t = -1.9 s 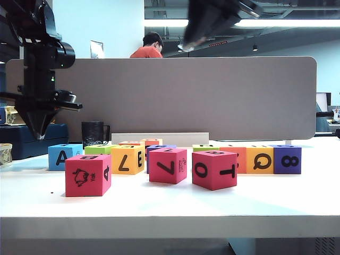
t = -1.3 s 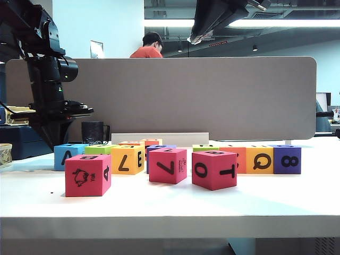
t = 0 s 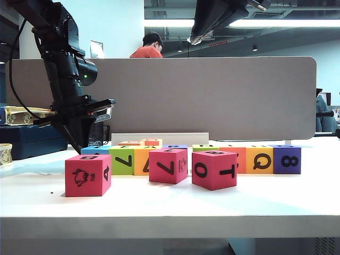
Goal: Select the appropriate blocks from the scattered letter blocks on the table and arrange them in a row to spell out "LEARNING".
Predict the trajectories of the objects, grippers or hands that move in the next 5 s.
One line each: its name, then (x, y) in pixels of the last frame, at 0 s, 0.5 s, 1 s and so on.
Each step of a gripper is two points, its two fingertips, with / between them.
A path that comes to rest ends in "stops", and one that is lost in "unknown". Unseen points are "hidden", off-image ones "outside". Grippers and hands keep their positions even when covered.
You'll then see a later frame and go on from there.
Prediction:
light blue letter block: (97, 160) (105, 160) stops
green 7 block: (123, 160) (131, 160) stops
yellow 7 block: (148, 160) (157, 160) stops
purple R block: (175, 159) (183, 159) stops
robot's left gripper: (84, 156)/(84, 156) (94, 156)/(94, 156) (78, 145)/(78, 145) (119, 100)/(119, 100) (150, 91)/(151, 91) (149, 119)/(149, 119) (175, 137)/(175, 137) (184, 147)/(184, 147) (180, 152)/(180, 152) (166, 155)/(166, 155) (174, 107)/(175, 107)
robot's right gripper: (193, 46)/(193, 46) (195, 48)/(195, 48) (195, 49)/(195, 49) (217, 52)/(217, 52) (263, 37)/(263, 37) (263, 34)/(263, 34) stops

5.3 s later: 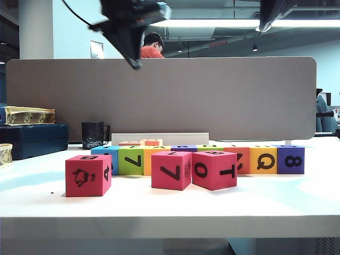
robot's left gripper: (137, 69)/(137, 69) (111, 58)/(111, 58) (109, 58)/(109, 58) (114, 56)/(114, 56) (120, 53)/(120, 53) (120, 53)/(120, 53) (121, 52)/(122, 52) stops
robot's right gripper: (264, 33)/(264, 33) (272, 34)/(272, 34) (272, 34)/(272, 34) (272, 34)/(272, 34) (272, 34)/(272, 34) (286, 29)/(286, 29) outside outside outside stops

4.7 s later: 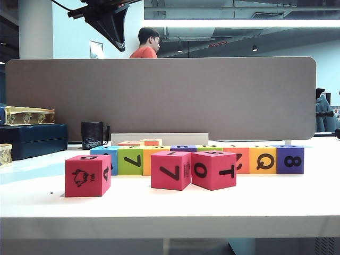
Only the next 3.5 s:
robot's left gripper: (123, 51)/(123, 51) (123, 51)/(123, 51) outside (38, 10)/(38, 10) outside outside outside outside

